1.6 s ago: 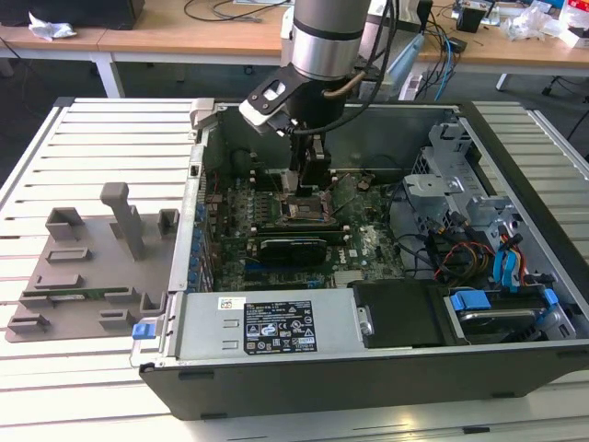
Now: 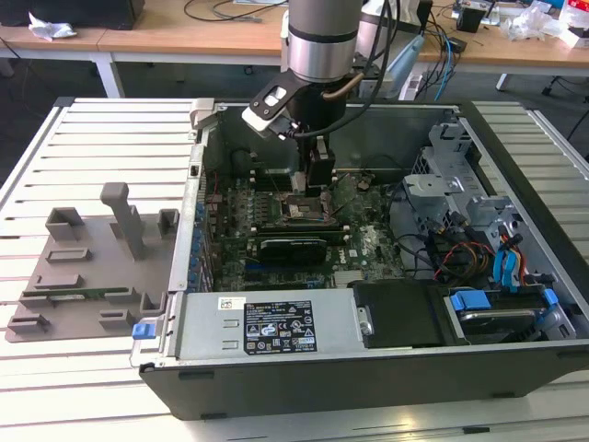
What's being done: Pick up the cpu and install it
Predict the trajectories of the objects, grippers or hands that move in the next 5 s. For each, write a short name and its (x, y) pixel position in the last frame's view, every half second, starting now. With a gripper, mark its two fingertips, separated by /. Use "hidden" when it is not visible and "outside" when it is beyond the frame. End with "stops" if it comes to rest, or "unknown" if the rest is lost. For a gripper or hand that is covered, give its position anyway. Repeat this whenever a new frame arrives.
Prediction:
silver square CPU: (308, 182) (308, 183) (307, 183) (307, 183) (306, 183) (306, 185) (306, 188) (306, 192) (306, 194) (305, 196) (305, 198)
gripper: (310, 206)/(305, 186) (310, 206)/(305, 185) (310, 206)/(304, 186) (309, 207)/(304, 187) (308, 207)/(304, 187) (308, 208)/(304, 189) (308, 211)/(303, 191) (308, 214)/(303, 194) (307, 216)/(303, 196) stops

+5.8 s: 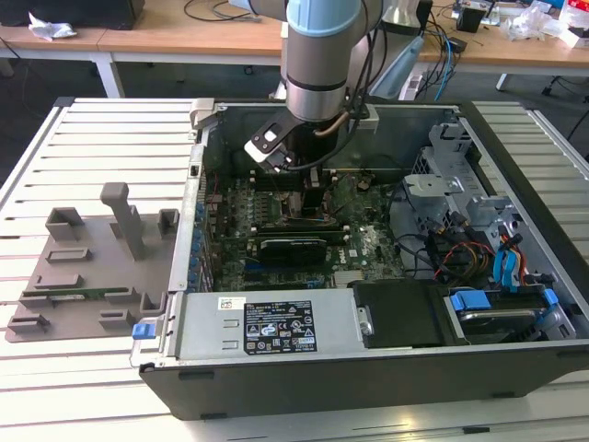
gripper: (306, 222)/(303, 203) (306, 223)/(302, 204) (305, 224)/(302, 205) (305, 225)/(302, 206) (305, 226)/(302, 207) (305, 225)/(302, 206) (305, 226)/(302, 207) (305, 227)/(302, 208) (306, 225)/(302, 203) (306, 215)/(303, 199) (305, 198)/(305, 198)

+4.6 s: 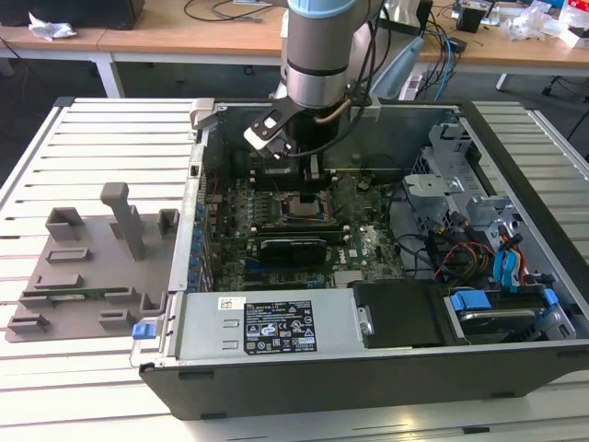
gripper: (306, 212)/(304, 199) (305, 197)/(305, 196) (306, 192)/(306, 192) (307, 183)/(307, 182) (307, 182)/(307, 182) (308, 182)/(308, 182) (325, 182)/(325, 182) (347, 181)/(347, 181) (355, 183)/(355, 183) (360, 190)/(360, 190) (355, 194)/(355, 194)

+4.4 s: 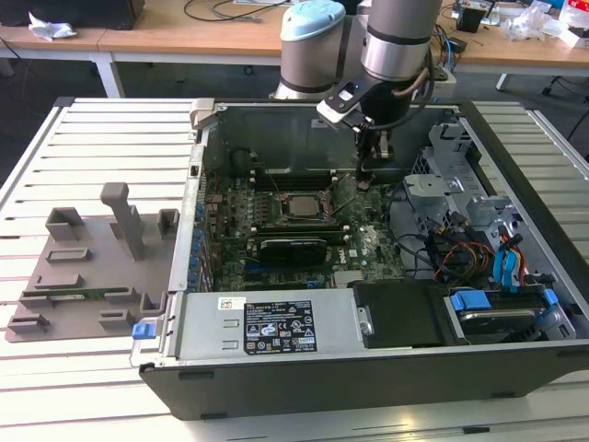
hinged metal socket cover: (329, 196) (327, 196) (325, 196) (323, 195) (312, 200) (307, 203) stops
gripper: (360, 189)/(360, 188) (356, 194)/(356, 194) (347, 194)/(347, 194) (332, 195)/(332, 195) (323, 198)/(323, 198) (311, 205)/(311, 205) (302, 209)/(301, 209) (293, 212)/(293, 212) (290, 213)/(290, 213) (291, 213)/(291, 213) (295, 213)/(295, 212)

